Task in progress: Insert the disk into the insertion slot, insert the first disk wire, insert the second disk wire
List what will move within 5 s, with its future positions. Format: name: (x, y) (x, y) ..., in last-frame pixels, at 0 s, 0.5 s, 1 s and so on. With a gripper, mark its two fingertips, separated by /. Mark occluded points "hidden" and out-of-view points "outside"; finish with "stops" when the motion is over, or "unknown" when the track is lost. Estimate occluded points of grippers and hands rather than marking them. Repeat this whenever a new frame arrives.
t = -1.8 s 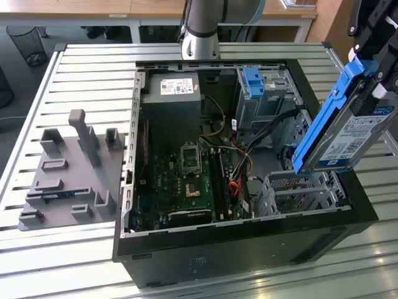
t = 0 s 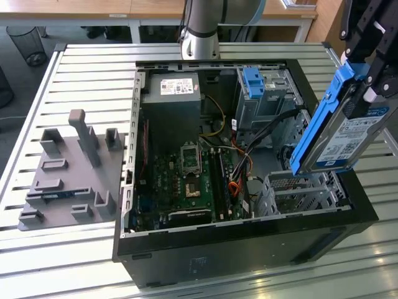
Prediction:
hard disk in blue caddy: (347, 124) (343, 124) (340, 124) (337, 126) (334, 128) (332, 131) (329, 134) (326, 137) (323, 141) (321, 143) (319, 144)
gripper: (340, 90)/(353, 106) (332, 91)/(344, 107) (329, 93)/(341, 109) (326, 96)/(338, 112) (324, 98)/(335, 114) (320, 101)/(332, 117) (317, 106)/(328, 122) (314, 111)/(324, 127) (312, 114)/(322, 130) (310, 117)/(321, 132) (309, 119)/(319, 134)

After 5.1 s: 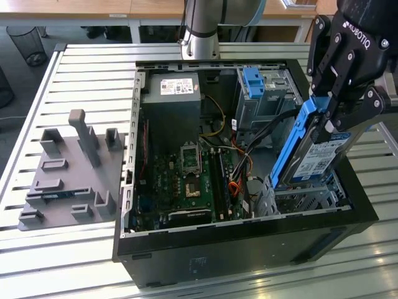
hard disk in blue caddy: (319, 145) (318, 146) (317, 148) (316, 150) (314, 152) (312, 155) (310, 157) (308, 160) (306, 163) (304, 166) (302, 168)
gripper: (309, 119)/(319, 134) (307, 121)/(318, 136) (306, 123)/(316, 138) (305, 125)/(315, 141) (303, 128)/(313, 144) (301, 132)/(310, 147) (299, 135)/(309, 150) (297, 139)/(306, 154) (295, 143)/(304, 158) (293, 147)/(302, 162) (291, 151)/(300, 165)

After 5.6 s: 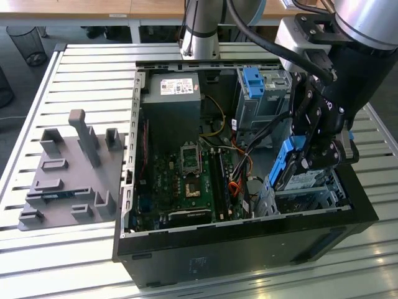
hard disk in blue caddy: (300, 170) (298, 175) (296, 180) (294, 185) (292, 189) (290, 193) (288, 198) stops
gripper: (291, 151)/(299, 166) (291, 151)/(299, 166) (290, 152)/(299, 166) (289, 149)/(301, 170) (288, 150)/(300, 171) (289, 157)/(296, 169) (291, 163)/(293, 167) (291, 164)/(293, 168) stops

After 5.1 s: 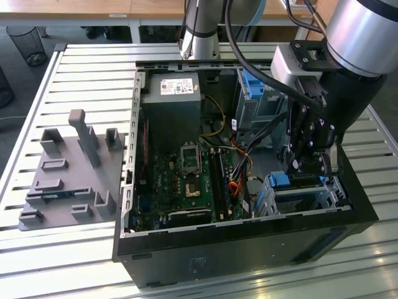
gripper: (292, 166)/(292, 167) (293, 166)/(293, 167) (297, 166)/(297, 166) (303, 164)/(303, 164) (307, 163)/(307, 163) (308, 162)/(308, 162) (308, 162)/(309, 162) (308, 162)/(309, 162) (310, 161)/(310, 161) (312, 159)/(312, 160) (312, 156)/(312, 156)

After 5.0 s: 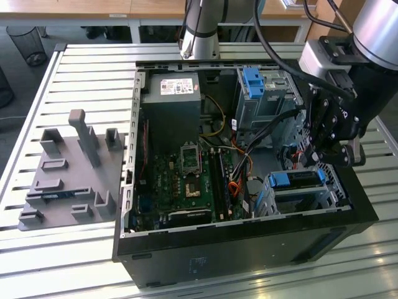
gripper: (312, 156)/(312, 156) (311, 153)/(312, 154) (312, 152)/(312, 152) (311, 148)/(315, 155) (313, 147)/(317, 154) (312, 146)/(316, 153) (312, 146)/(316, 152) (312, 146)/(316, 153) (312, 148)/(316, 154) stops

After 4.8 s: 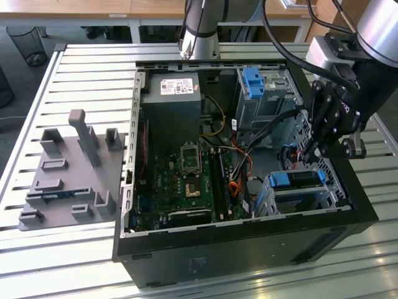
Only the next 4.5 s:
gripper: (313, 150)/(315, 153) (313, 151)/(315, 154) (312, 152)/(314, 155) (312, 154)/(314, 157) (312, 155)/(314, 158) (314, 155)/(316, 158) (313, 156)/(315, 159) (313, 158)/(315, 161) stops

